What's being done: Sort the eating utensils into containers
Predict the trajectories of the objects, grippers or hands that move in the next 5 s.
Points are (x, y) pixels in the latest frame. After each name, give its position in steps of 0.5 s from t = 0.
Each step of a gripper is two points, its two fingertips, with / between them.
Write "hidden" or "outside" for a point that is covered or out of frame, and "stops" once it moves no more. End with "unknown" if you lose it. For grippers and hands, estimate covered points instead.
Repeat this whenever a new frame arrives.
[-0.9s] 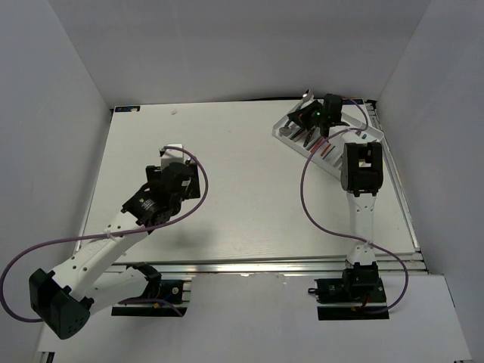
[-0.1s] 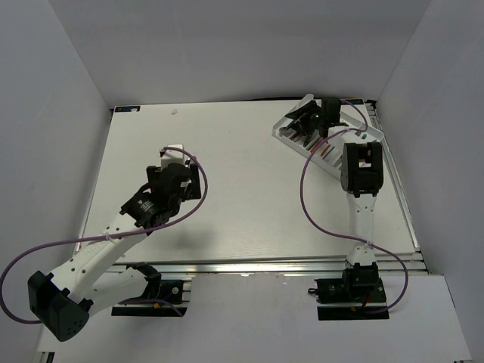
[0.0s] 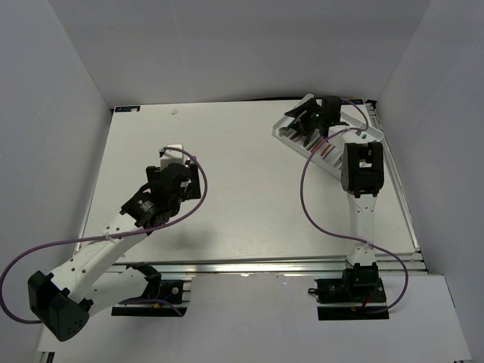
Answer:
pink-handled spoon: (176, 177) (176, 177) (176, 177) (176, 178) (191, 181) (220, 183) (240, 181) (247, 180) (266, 155) (288, 121) (294, 113)
robot's left gripper: (165, 184)/(193, 183) (156, 180)/(183, 175) (162, 173)/(186, 171) (166, 182)/(182, 181) (178, 182)/(181, 182) (220, 193)/(222, 192) (241, 184)/(244, 183) (248, 183)/(250, 182) (196, 158)/(221, 148) (156, 187)/(183, 182) (159, 189)/(186, 185)
robot's right gripper: (286, 114)/(292, 125) (288, 109)/(297, 124) (295, 128)/(309, 136) (290, 165)/(304, 169) (289, 164)/(302, 165) (257, 198)/(267, 198) (245, 201)/(252, 201) (245, 192)/(245, 192) (259, 170)/(260, 170) (284, 126)/(284, 127) (291, 123)/(291, 123)

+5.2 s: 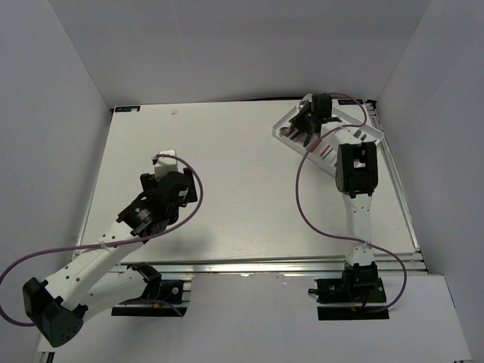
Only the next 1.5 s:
robot's left gripper: (160, 189)/(188, 185) (160, 188)/(188, 184) (141, 179)/(167, 168) (125, 175)/(152, 162)
robot's right gripper: (291, 121)/(294, 124) (289, 116)/(296, 123) (305, 114)/(323, 123) (327, 165)/(351, 166)

